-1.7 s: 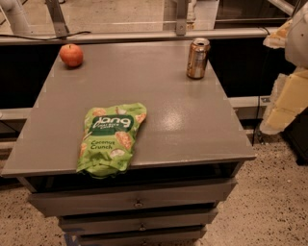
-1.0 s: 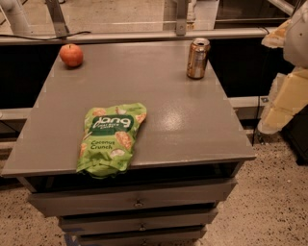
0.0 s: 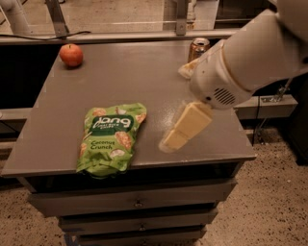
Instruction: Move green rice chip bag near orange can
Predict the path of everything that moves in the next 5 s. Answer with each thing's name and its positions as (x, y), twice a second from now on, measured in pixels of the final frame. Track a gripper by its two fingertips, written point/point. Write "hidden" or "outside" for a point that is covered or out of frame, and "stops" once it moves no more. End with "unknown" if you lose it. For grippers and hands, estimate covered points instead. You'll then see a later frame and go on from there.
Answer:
green rice chip bag: (111, 139) (111, 139) (111, 139) (111, 139) (105, 142) (105, 140) (107, 137) (119, 130) (128, 124) (141, 119) (171, 107)
robot gripper: (165, 148)/(180, 71) (137, 163)/(161, 91) (110, 178)/(142, 111) (101, 183)/(134, 121) (98, 173)/(126, 130) (101, 168)/(121, 136) (106, 161)/(121, 137) (118, 147)/(130, 130) (127, 137)/(136, 125) (138, 133)/(146, 120) (168, 122)/(176, 108)

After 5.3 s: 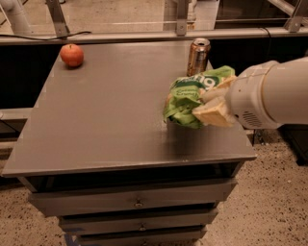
green rice chip bag: (197, 97) (229, 96) (252, 95) (250, 85) (240, 77) (230, 74) (221, 69) (216, 69) (212, 71) (206, 71) (202, 71)
orange can: (198, 59) (198, 59) (198, 59) (198, 59) (198, 59) (193, 57) (186, 55) (182, 54) (180, 53) (175, 52) (172, 52)
robot gripper: (194, 112)/(202, 98) (230, 109)/(237, 96) (255, 107)/(262, 94) (256, 95)/(263, 83) (249, 85)/(255, 74) (240, 77)/(246, 68) (233, 71)/(239, 62) (228, 72)/(233, 63) (222, 75)/(228, 67) (213, 78)/(218, 70) (208, 79)/(213, 71)

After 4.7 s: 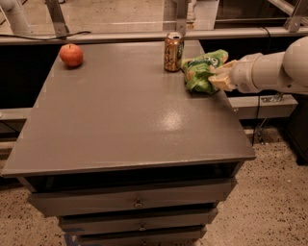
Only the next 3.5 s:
robot gripper: (210, 79)/(215, 71) (207, 79)/(212, 71) (204, 79)/(208, 71) (197, 87)/(211, 62) (191, 94)/(214, 53) (190, 100)/(220, 47) (213, 101)/(242, 46) (231, 101)/(259, 46)

